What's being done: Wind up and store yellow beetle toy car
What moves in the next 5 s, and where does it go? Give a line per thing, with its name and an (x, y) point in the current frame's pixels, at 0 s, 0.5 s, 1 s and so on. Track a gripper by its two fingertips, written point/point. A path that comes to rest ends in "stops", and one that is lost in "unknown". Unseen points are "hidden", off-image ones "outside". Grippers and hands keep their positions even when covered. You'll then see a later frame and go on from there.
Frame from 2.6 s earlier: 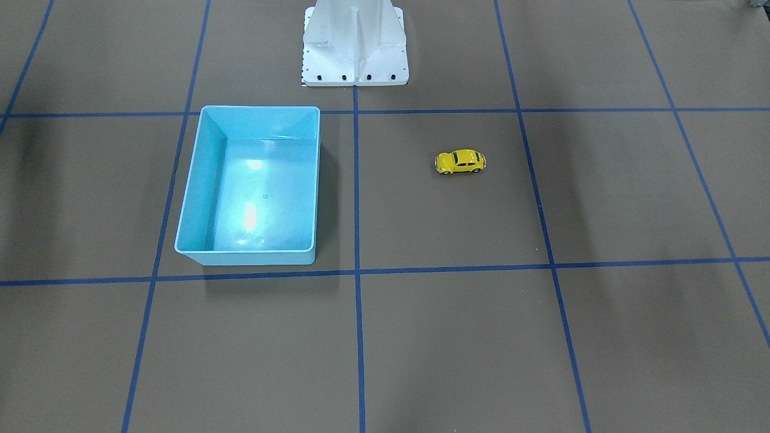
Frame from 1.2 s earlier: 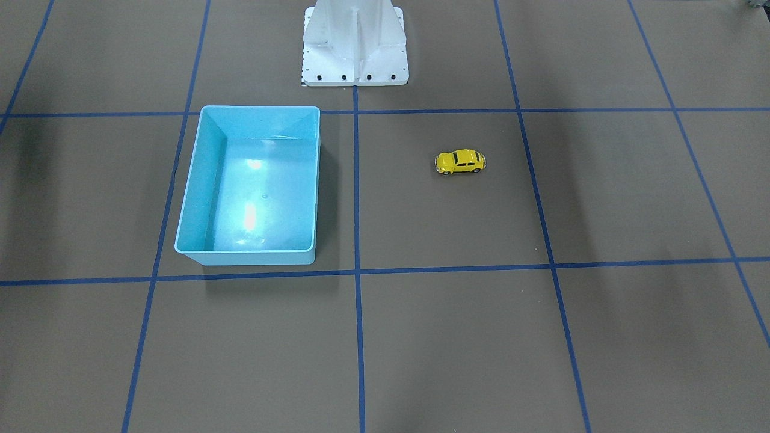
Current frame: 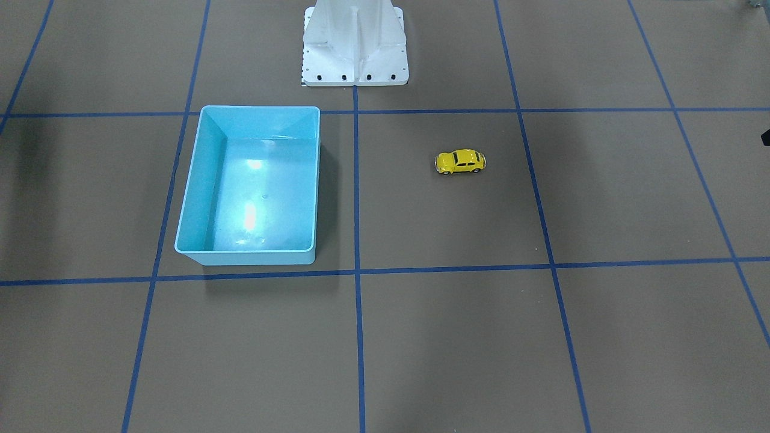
robot's left gripper: outside/(768, 143) (725, 164)/(672, 143) (596, 162)/(555, 130) (504, 132)/(478, 99) (471, 122)/(456, 89) (451, 135)/(443, 103) (448, 148)/(441, 117) (458, 165)/(450, 133) (460, 176)/(451, 145) (453, 179)/(445, 148) (452, 181)/(444, 150)

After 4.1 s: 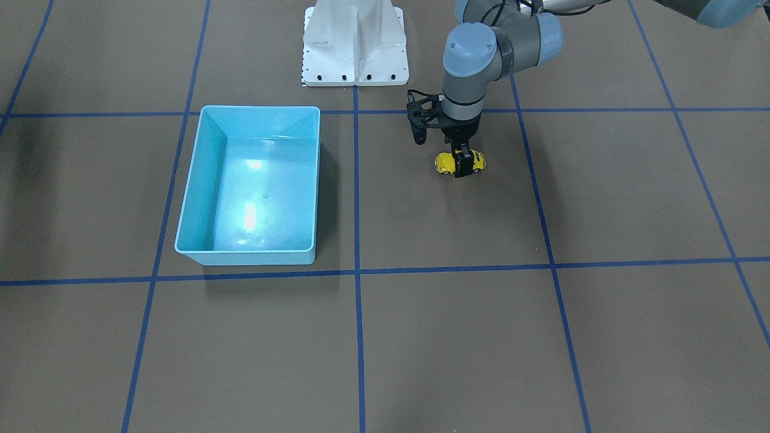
yellow beetle toy car: (461, 161) (461, 161) (461, 161) (461, 161) (461, 161) (461, 161) (461, 161) (461, 160) (461, 160) (466, 160) (477, 159)
robot's left gripper: (459, 176)/(450, 145) (452, 180)/(444, 149) (452, 181)/(444, 151) (451, 180)/(445, 156) (449, 177)/(445, 160) (449, 174)/(445, 157) (447, 175)/(443, 158) (447, 173)/(443, 156) (449, 172)/(446, 155) (454, 172)/(450, 155) (465, 173)/(461, 155)

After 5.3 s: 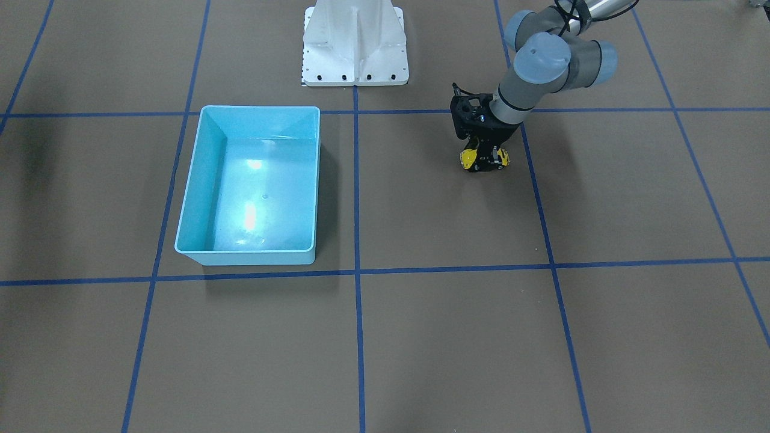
yellow beetle toy car: (485, 159) (491, 158) (497, 158) (502, 158) (502, 158) (481, 161) (419, 169) (356, 177) (348, 178) stops
robot's left gripper: (472, 172)/(468, 154) (479, 170)/(475, 153) (487, 171)/(482, 154) (490, 171)/(486, 153) (491, 171)/(486, 153) (496, 174)/(489, 147) (505, 176)/(495, 143) (521, 179)/(509, 145) (552, 183)/(534, 149) (629, 203)/(596, 169) (745, 202)/(693, 177)
robot's right gripper: outside outside outside outside outside outside outside outside outside outside (76, 177)/(10, 199)

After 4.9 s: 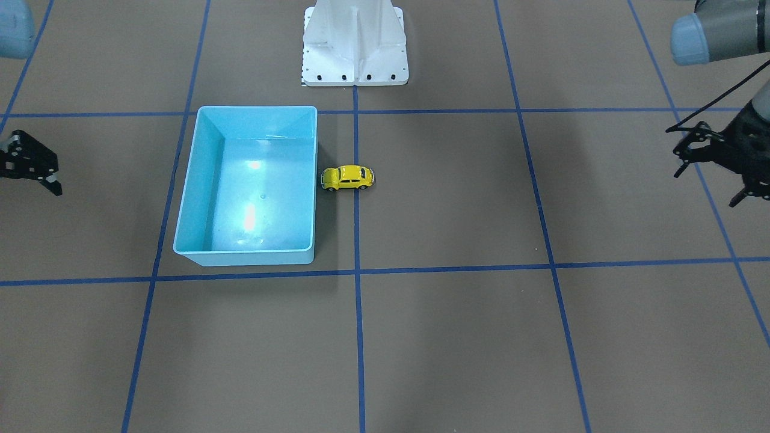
robot's left gripper: (729, 204)/(679, 177) outside outside outside outside stops
robot's right gripper: (60, 180)/outside (185, 152)/(128, 180) (299, 123)/(263, 158) (377, 132)/(361, 166) (371, 144)/(367, 177) (357, 148)/(357, 181) (352, 152)/(357, 183) (353, 153)/(358, 183) (345, 161)/(349, 191) (345, 168)/(348, 198) (351, 174)/(352, 189)

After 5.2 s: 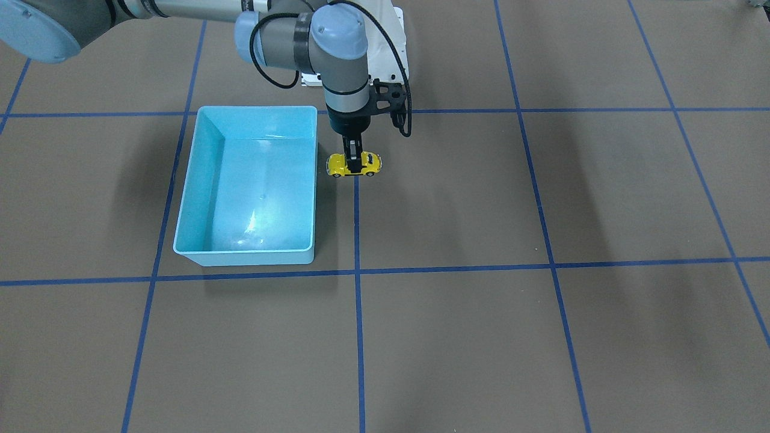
yellow beetle toy car: (354, 165) (310, 161) (267, 157) (258, 169) (258, 184) stops
robot's right gripper: (353, 157)/(354, 172) (325, 122)/(322, 140) (264, 141)/(262, 159) (250, 166)/(248, 183) (254, 155)/(251, 184) (207, 136)/(194, 175) (44, 128)/outside outside outside outside outside

